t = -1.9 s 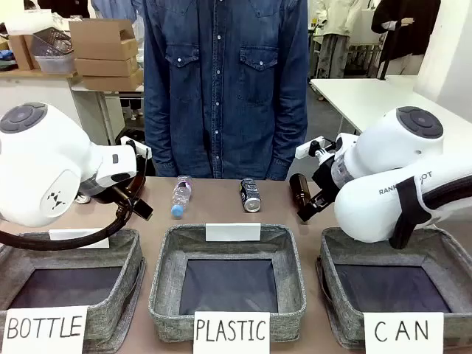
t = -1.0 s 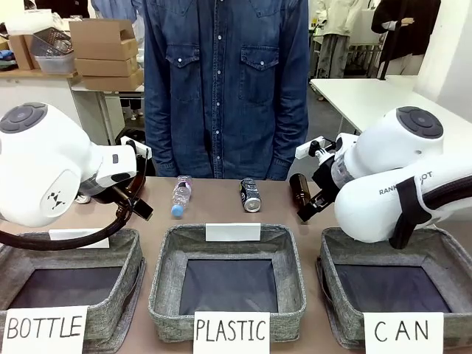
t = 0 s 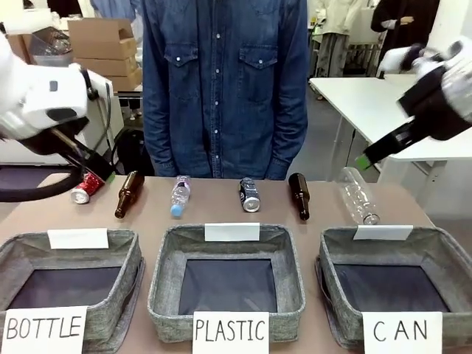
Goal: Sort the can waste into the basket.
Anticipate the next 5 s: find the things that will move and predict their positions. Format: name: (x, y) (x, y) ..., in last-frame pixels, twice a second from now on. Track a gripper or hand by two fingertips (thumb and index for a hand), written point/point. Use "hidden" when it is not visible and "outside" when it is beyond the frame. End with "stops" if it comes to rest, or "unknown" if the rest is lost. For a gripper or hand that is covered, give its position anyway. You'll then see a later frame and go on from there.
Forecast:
large clear plastic bottle: (358, 196) (358, 196) (358, 196) (358, 196) (358, 196) (358, 197) (303, 173) (248, 148) (216, 193) (235, 282) (234, 281)
hand on the right: outside outside outside (263, 176)/(269, 181) (327, 150)/(345, 173) (336, 191)/(369, 193) (295, 163)/(314, 184) (255, 135)/(259, 174) (225, 174)/(244, 212) (228, 265)/(254, 284) (241, 181)/(251, 189)
robot's left gripper: (111, 180)/(80, 160) (92, 179)/(85, 169) outside/(32, 135) outside/(35, 132) outside/(30, 133) stops
robot's right gripper: (389, 151)/(360, 164) (424, 157)/(412, 141) (448, 157)/(466, 109) (448, 162)/(466, 114) (449, 165)/(466, 118) (420, 171)/(417, 136) outside (423, 177)/(418, 147) (466, 171)/(468, 138) (437, 161)/(433, 132) (430, 157)/(420, 131)

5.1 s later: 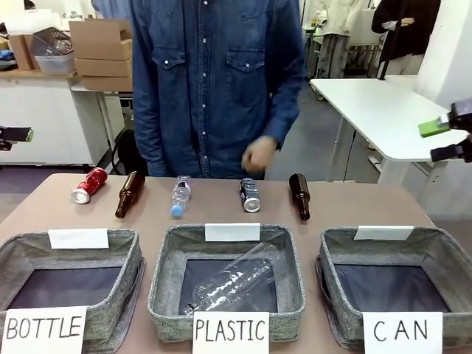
brown glass bottle: (130, 193) (130, 193) (130, 193) (130, 193) (130, 193) (131, 196) (170, 107) (189, 41) (183, 41) (113, 164) (66, 259)
dark blue can: (250, 195) (250, 195) (250, 195) (250, 195) (250, 195) (250, 195) (249, 195) (257, 191) (267, 185) (306, 176) (369, 221)
hand on the left: outside outside outside outside (137, 174)/(117, 179) (143, 194)/(122, 201) (175, 110)/(161, 114) (179, 36)/(190, 44) (170, 40)/(184, 43) (116, 152)/(101, 172) (79, 248)/(62, 267)
hand on the right: (244, 164)/(250, 170) (259, 178)/(264, 183) (259, 178)/(264, 183) outside outside outside outside outside outside outside outside
robot's right gripper: (430, 157)/(419, 131) (338, 154)/(316, 134) (289, 174)/(263, 162) (289, 169)/(262, 159) (269, 187)/(240, 187) (258, 199)/(229, 201) (253, 205)/(240, 205) (251, 209)/(248, 209) (261, 202)/(245, 201) (313, 191)/(300, 185) (393, 249)/(388, 246)

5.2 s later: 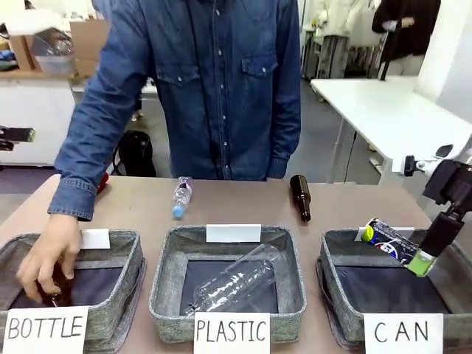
brown glass bottle: (54, 286) (48, 285) stops
dark blue can: (395, 244) (383, 264) (361, 294) (366, 293) stops
brown glass bottle: (300, 196) (300, 196) (300, 196) (300, 196) (300, 196) (300, 196) (300, 196) (277, 148) (248, 88) (220, 28) (226, 22)
hand on the left: (69, 277)/(56, 294) (99, 231)/(87, 249) (155, 158)/(152, 167) outside outside outside outside outside outside outside (201, 125)/(203, 139)
hand on the right: outside outside outside outside (256, 175)/(261, 180) (257, 165)/(259, 173) (258, 155)/(258, 165) (249, 119)/(243, 129) (238, 76)/(224, 86) (227, 32)/(206, 43) (232, 24)/(211, 32)
robot's left gripper: outside/(30, 133) outside/(31, 134) outside/(31, 134) outside/(31, 134) outside/(30, 134) outside/(30, 134) outside/(30, 134) outside/(30, 134) (4, 111)/(35, 140) (71, 144)/(51, 152) (73, 149)/(53, 156)
robot's right gripper: (417, 267)/(413, 270) (421, 264)/(412, 269) (417, 254)/(403, 260) (396, 242)/(382, 235) (359, 154)/(370, 111) (356, 134)/(372, 87) (358, 140)/(373, 93) stops

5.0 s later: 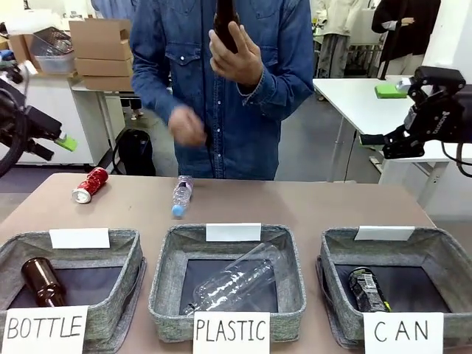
small plastic bottle with blue cap: (181, 196) (181, 196) (181, 196) (181, 196) (181, 196) (181, 196) (181, 196) (181, 196) (181, 196) (181, 196) (189, 176)
brown glass bottle: (226, 22) (223, 29) (103, 94) (77, 263) (85, 279) (80, 279) stops
hand on the left: (201, 125)/(203, 139) (211, 30)/(229, 44) (128, 94)/(102, 131) (96, 254)/(60, 274) (104, 265)/(74, 281) (119, 210)/(95, 222) (171, 164)/(166, 173) outside outside (181, 170)/(176, 176) (186, 153)/(184, 162)
hand on the right: (232, 24)/(211, 32) (234, 33)/(215, 58) (268, 178)/(273, 182) (269, 178)/(273, 181) (268, 177)/(271, 181) (268, 178)/(272, 182) outside (255, 179)/(260, 184) (256, 179)/(261, 184) outside outside
robot's left gripper: (73, 149)/(53, 156) (58, 149)/(46, 161) outside outside outside outside (37, 142)/(18, 151) (87, 161)/(59, 161) (95, 172)/(70, 171) (106, 186)/(82, 185) (101, 189)/(87, 189)

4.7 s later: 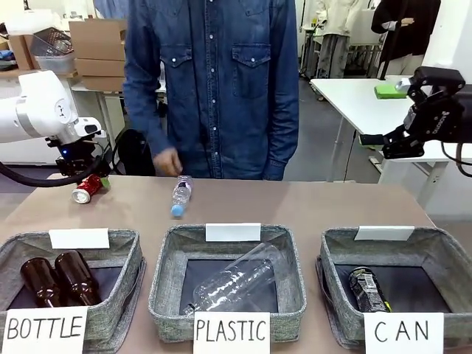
red can: (89, 185) (87, 182) (84, 178) (71, 162) (35, 159) (8, 186) (13, 188) (17, 189) (12, 197) (121, 202) (307, 204)
small plastic bottle with blue cap: (181, 196) (195, 163) (208, 129) (220, 102) (223, 114) (216, 169) (204, 221) (193, 274) (192, 282) stops
hand on the left: (181, 170)/(176, 176) (190, 143)/(190, 153) (199, 116)/(205, 131) (206, 95)/(218, 111) (209, 105)/(220, 121) (210, 151)/(212, 175) (210, 205)/(207, 226) (211, 258)/(202, 277) (191, 190)/(185, 203) outside outside
robot's left gripper: (106, 187)/(82, 186) (97, 192)/(92, 191) (97, 190)/(88, 190) (82, 162)/(71, 162) (40, 170)/(38, 168) outside/(4, 208) (3, 216)/(9, 207) (30, 212)/(40, 197) outside (109, 217)/(120, 199) (308, 190)/(317, 175)
robot's right gripper: (359, 140)/(374, 93) (359, 140)/(374, 93) (359, 140)/(374, 93) (359, 139)/(374, 93) (360, 139)/(375, 93) (360, 139)/(375, 93) (360, 139)/(375, 93) (381, 138)/(396, 92) (371, 141)/(385, 95) (417, 149)/(431, 105) outside

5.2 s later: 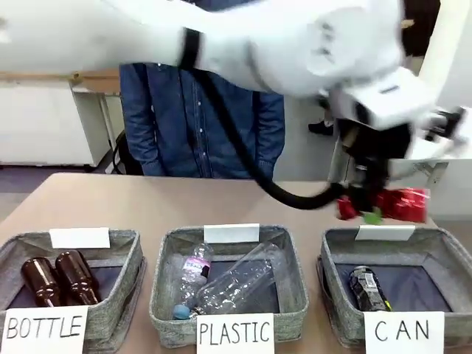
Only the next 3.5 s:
red can: (382, 205) (401, 236) (419, 268) (438, 299) (414, 305) stops
dark blue can: (369, 292) (365, 291) (361, 290) (357, 288) (364, 288) stops
robot's left gripper: (364, 215)/(372, 201) (398, 259)/(402, 245) (390, 251)/(399, 219) (389, 252)/(398, 221) (382, 251)/(392, 220) (300, 197)/(311, 169) (129, 198)/(133, 180) (64, 155)/(86, 175)
robot's right gripper: outside outside outside outside outside outside (386, 169)/(391, 133) (319, 151)/(322, 106)

